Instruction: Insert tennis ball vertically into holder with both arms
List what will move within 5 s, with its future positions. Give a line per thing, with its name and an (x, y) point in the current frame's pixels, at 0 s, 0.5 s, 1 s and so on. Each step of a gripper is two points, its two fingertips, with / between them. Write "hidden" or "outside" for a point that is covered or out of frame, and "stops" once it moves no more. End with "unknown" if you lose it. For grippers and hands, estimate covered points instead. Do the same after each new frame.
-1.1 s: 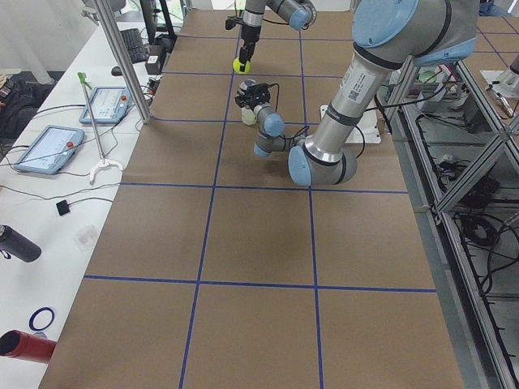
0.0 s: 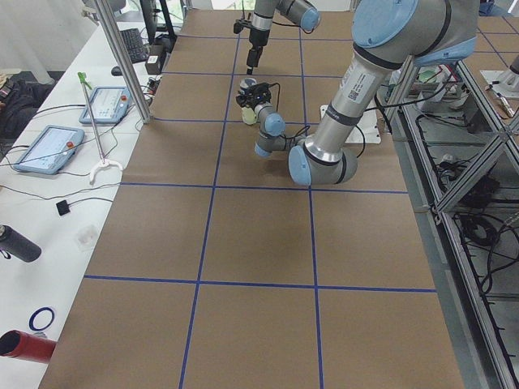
robot's left gripper: (240, 92)/(257, 87) (240, 92)/(257, 87) (241, 83)/(259, 78) (239, 71)/(257, 66) (229, 74)/(248, 67) (215, 84)/(233, 77) (204, 96)/(223, 89) (188, 119)/(207, 111) (168, 147)/(189, 138) (154, 178)/(175, 168) (143, 212)/(165, 202)
robot's right gripper: (249, 75)/(254, 67) (248, 73)/(253, 65) (242, 65)/(247, 58) (236, 57)/(240, 49) (226, 38)/(228, 30) (228, 21)/(228, 12) (240, 7)/outside (249, 7)/outside (254, 8)/(253, 1) stops

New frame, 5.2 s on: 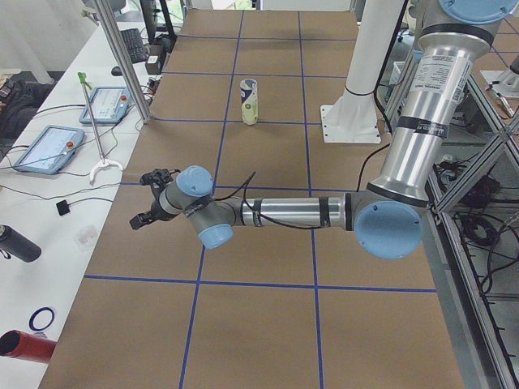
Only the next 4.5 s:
robot's left gripper: (136, 228)/(160, 219) (119, 261)/(149, 251) (96, 288)/(132, 275) (113, 316)/(144, 293) (158, 311)/(173, 281) (177, 297)/(185, 266) (208, 288)/(215, 258) (217, 292)/(224, 261) (217, 305)/(224, 274) (216, 310)/(223, 279)

